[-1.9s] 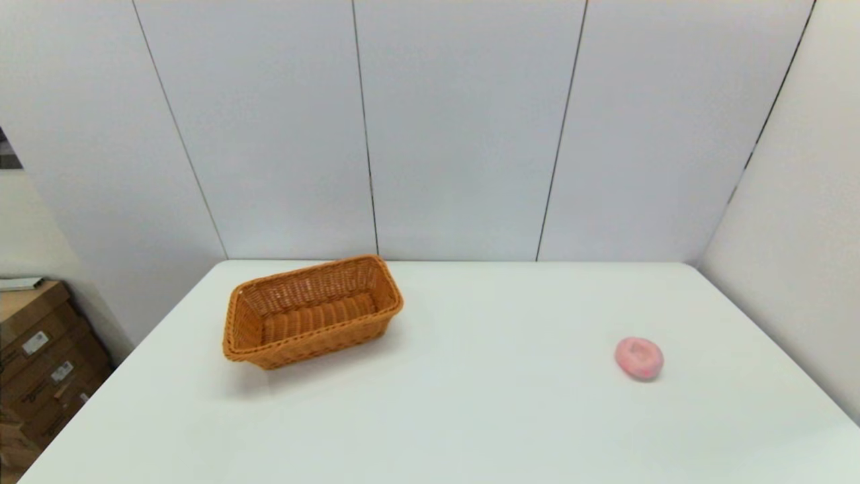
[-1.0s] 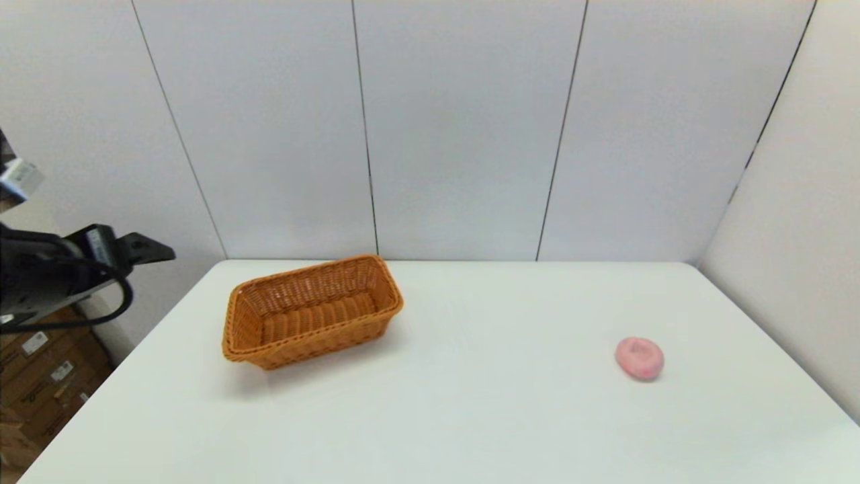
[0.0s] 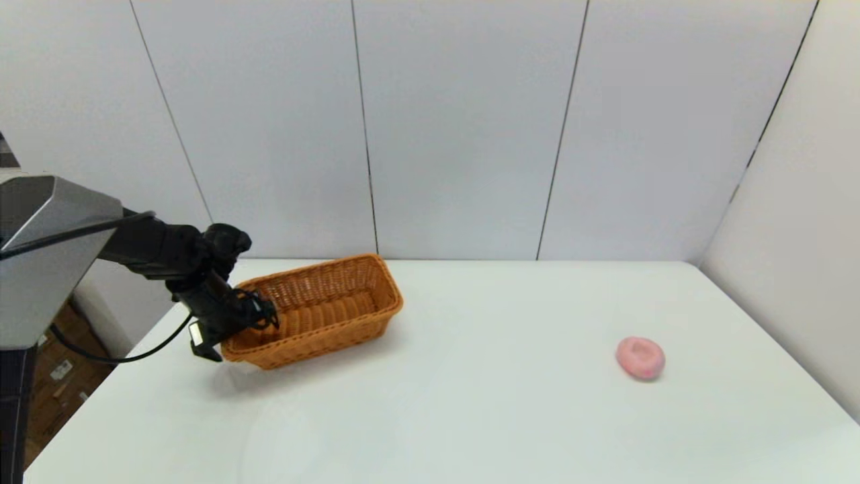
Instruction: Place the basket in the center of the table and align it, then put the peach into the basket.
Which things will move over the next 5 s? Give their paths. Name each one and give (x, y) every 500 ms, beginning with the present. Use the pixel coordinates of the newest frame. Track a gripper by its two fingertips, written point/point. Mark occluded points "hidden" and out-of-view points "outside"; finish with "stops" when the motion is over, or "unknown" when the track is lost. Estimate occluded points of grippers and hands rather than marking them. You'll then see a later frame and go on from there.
brown wicker basket: (313, 312) (311, 309) (317, 311) (347, 300) (378, 289) (410, 310) (442, 336) (447, 338) stops
left gripper: (278, 327)/(222, 360) (265, 341)/(250, 350) (262, 329)/(251, 337) (290, 317)/(280, 325) (319, 304)/(308, 312) (349, 319)/(338, 327) (379, 339)/(368, 346) (390, 336)/(355, 350) (344, 312)/(295, 334) (271, 277)/(211, 308) (183, 267)/(110, 307)

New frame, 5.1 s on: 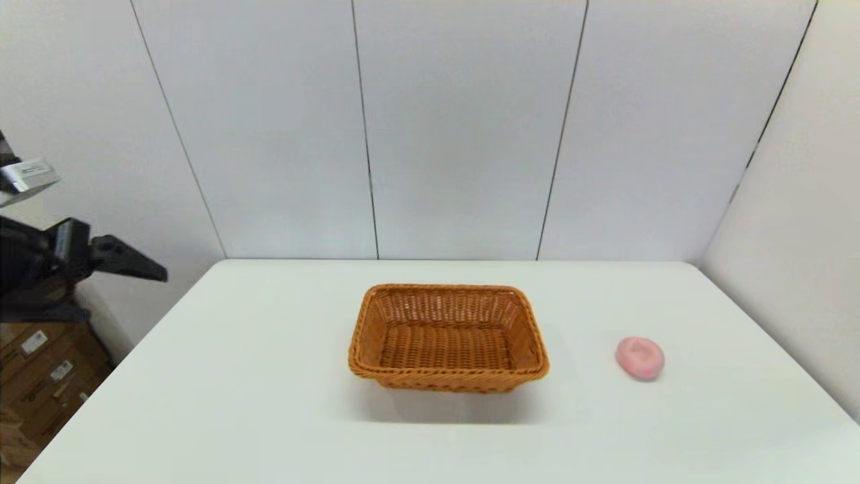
left gripper: (167, 276)/(90, 316) (97, 336)/(13, 376) outside outside outside outside outside outside outside outside outside
right gripper: outside outside outside outside outside outside outside outside outside (620, 329)/(684, 342) (616, 346)/(666, 356)

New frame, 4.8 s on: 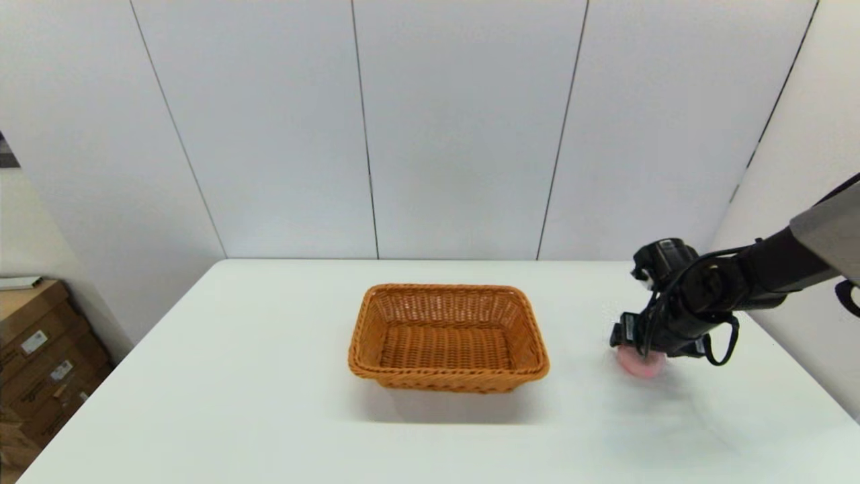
pink peach: (640, 358) (644, 355) (654, 333) (622, 304) (547, 296) (489, 320) (477, 343) (474, 352) stops
right gripper: (610, 344)/(668, 356) (626, 346)/(663, 355) (637, 321)/(674, 330) (606, 292)/(645, 301) (531, 283)/(568, 290) (473, 308)/(508, 314) (457, 310)/(502, 315) (489, 283)/(542, 294) (558, 275)/(612, 294) (623, 277)/(679, 304) (689, 290)/(744, 322)

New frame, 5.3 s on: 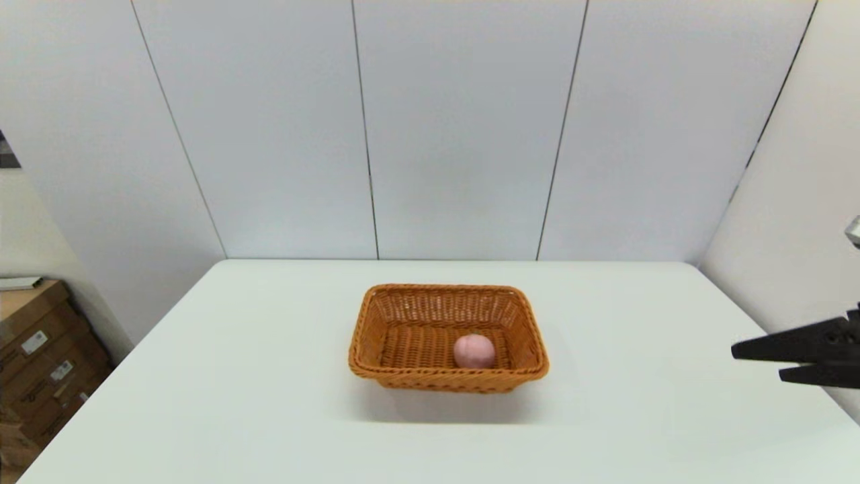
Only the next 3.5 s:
right gripper: (732, 351)/(779, 374) (772, 414)/(818, 432) (810, 457)/(853, 479) (813, 473)/(857, 483) outside outside outside outside

